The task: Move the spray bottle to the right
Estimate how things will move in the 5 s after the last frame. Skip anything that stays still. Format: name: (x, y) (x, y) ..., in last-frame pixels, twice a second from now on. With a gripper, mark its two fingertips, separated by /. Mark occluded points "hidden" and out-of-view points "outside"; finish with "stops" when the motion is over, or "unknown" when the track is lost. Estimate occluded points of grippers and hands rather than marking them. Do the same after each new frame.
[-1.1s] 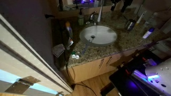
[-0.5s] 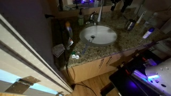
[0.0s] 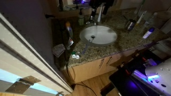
silver spray bottle with orange cap: (69, 30) (69, 30) (69, 30) (69, 30) (69, 30) (69, 30) (70, 30) (70, 30) (69, 27) (81, 12) (101, 8)
black two-finger gripper: (92, 18)/(104, 15) (86, 21)/(99, 18) (80, 23)/(93, 20) (68, 20)/(80, 18) (65, 23)/(77, 21) (62, 26)/(74, 24) (63, 26)/(73, 25) (66, 26)/(72, 25) (65, 20)/(71, 19) (79, 3)/(85, 2) outside

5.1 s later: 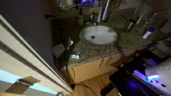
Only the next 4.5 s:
silver spray bottle with orange cap: (107, 7) (117, 7) (127, 6) (128, 9) (133, 11) (138, 11) (140, 11) (140, 12) stops
black two-finger gripper: outside outside (130, 0)/(135, 0) (131, 1)/(135, 2) (135, 3)/(139, 5) (140, 4)/(144, 5) (143, 3)/(147, 4) (143, 5)/(147, 6) (142, 6)/(146, 7) (142, 6)/(146, 7)

